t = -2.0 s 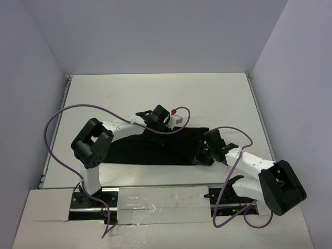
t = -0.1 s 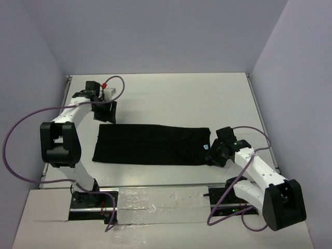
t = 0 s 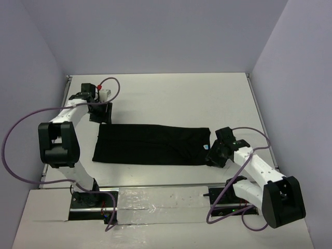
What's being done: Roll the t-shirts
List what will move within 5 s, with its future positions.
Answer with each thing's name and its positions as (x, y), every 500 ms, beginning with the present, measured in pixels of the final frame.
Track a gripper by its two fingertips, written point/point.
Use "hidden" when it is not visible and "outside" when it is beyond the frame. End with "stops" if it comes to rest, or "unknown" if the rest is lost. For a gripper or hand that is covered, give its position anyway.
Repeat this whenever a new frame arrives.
black t-shirt: (152, 145) (152, 144) (151, 144) (152, 138) (154, 131) (157, 128) (161, 126) (163, 125) (162, 125) (161, 124) (167, 124)
robot's left gripper: (102, 122)/(112, 123) (107, 127)/(112, 127) (110, 130)/(110, 130) (111, 134)/(111, 134) (119, 142)/(119, 142) (130, 148)/(132, 149) (137, 150)/(141, 155) (126, 145)/(136, 153) (116, 131)/(124, 135) (118, 143)/(124, 145) (137, 154)/(138, 154)
robot's right gripper: (206, 160)/(212, 165) (209, 161)/(209, 162) (207, 156)/(207, 156) (205, 121)/(205, 121) (204, 110)/(204, 110) (200, 98)/(200, 98) (198, 91)/(202, 93) (199, 92)/(204, 94) (203, 96)/(206, 99) (201, 95)/(202, 98) (196, 87)/(196, 87)

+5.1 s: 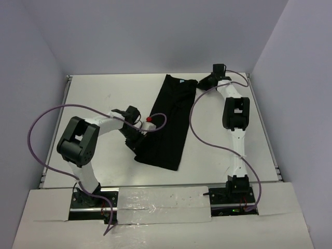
black t-shirt: (168, 125) (168, 125) (168, 126) (168, 126) (168, 126) (168, 126) (168, 124) (168, 121) (167, 115) stops
robot's left gripper: (139, 155)/(139, 155) (148, 161)/(150, 164) (139, 149)/(145, 156) (140, 149)/(137, 160) (149, 164)/(143, 172) (152, 166)/(149, 170) (151, 168)/(151, 168) (151, 153)/(151, 153) (150, 141)/(150, 141) (150, 140)/(150, 140) (152, 137)/(152, 137)
robot's right gripper: (195, 87)/(195, 87) (182, 84)/(182, 85) (198, 75)/(201, 79) (188, 124)/(194, 124) (193, 164)/(198, 166) (187, 165)/(192, 167) (187, 167)/(187, 167) (186, 157)/(186, 157) (186, 146)/(186, 146) (188, 144)/(188, 144) (184, 136)/(188, 138)

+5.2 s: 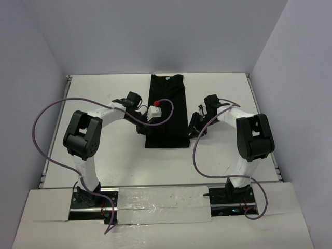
black t-shirt: (167, 113) (167, 113) (167, 113) (167, 113) (167, 113) (167, 112) (166, 111) (166, 111) (166, 111) (166, 113) (165, 122)
robot's left gripper: (153, 135)/(153, 135) (151, 135)/(151, 136) (146, 129)/(149, 135) (158, 127)/(159, 138) (159, 144)/(156, 155) (157, 145)/(157, 145) (156, 139)/(156, 139) (156, 141)/(156, 141) (156, 141)/(156, 141) (155, 143)/(155, 143) (152, 153)/(152, 153)
robot's right gripper: (184, 135)/(188, 137) (186, 120)/(186, 120) (172, 139)/(172, 139) (177, 129)/(178, 129) (184, 134)/(187, 135) (186, 136)/(191, 135) (188, 146)/(191, 138) (182, 150)/(182, 141) (180, 147)/(180, 139) (181, 145)/(181, 145) (181, 158)/(181, 158)

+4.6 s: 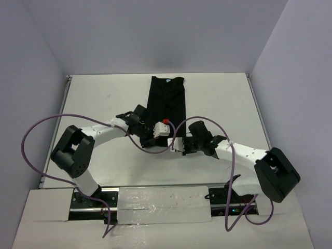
black t-shirt: (165, 114) (165, 123) (165, 125) (164, 125) (164, 125) (164, 124) (165, 122) (165, 120) stops
robot's left gripper: (155, 144)/(155, 144) (152, 151)/(152, 151) (148, 150)/(148, 151) (148, 151)/(148, 151) (148, 151)/(148, 151) (148, 151)/(148, 151) (147, 142)/(148, 149) (141, 115)/(143, 127) (147, 145)/(143, 155) (146, 140)/(142, 149) (145, 140)/(143, 144)
robot's right gripper: (181, 146)/(181, 146) (181, 158)/(181, 158) (179, 155)/(179, 155) (180, 145)/(182, 140) (168, 150)/(168, 150) stops

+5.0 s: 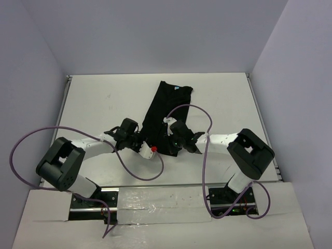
robot's left gripper: (145, 139)/(143, 145) (147, 138)/(147, 138) (147, 145)/(147, 145) (148, 143)/(148, 143) (149, 143)/(149, 143) (149, 144)/(149, 144) (149, 144)/(149, 144) (147, 149)/(147, 149) (148, 151)/(148, 152) (147, 143)/(150, 147) (144, 126)/(148, 134)
robot's right gripper: (166, 150)/(166, 150) (168, 146)/(170, 143) (173, 153)/(176, 145) (177, 155)/(180, 142) (178, 161)/(180, 148) (175, 153)/(177, 140) (175, 156)/(177, 144) (174, 153)/(174, 153) (177, 155)/(177, 155) (177, 153)/(177, 153) (176, 152)/(176, 152)

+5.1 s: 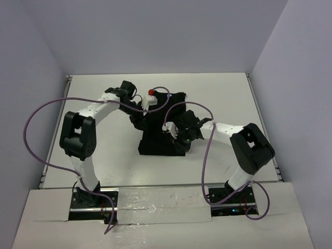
robot's left gripper: (145, 123)/(148, 131) (149, 148)/(145, 159) (149, 141)/(147, 152) (150, 141)/(148, 150) (151, 146)/(149, 155) (151, 147)/(149, 157) (151, 147)/(149, 156) (152, 143)/(149, 156) (151, 150)/(146, 163) (150, 148)/(148, 161) (152, 148)/(152, 148)
robot's right gripper: (176, 152)/(176, 152) (177, 152)/(177, 152) (176, 151)/(176, 151) (176, 152)/(177, 149) (181, 135)/(185, 130) (169, 152)/(169, 152) (172, 148)/(172, 148) (174, 146)/(174, 146) stops

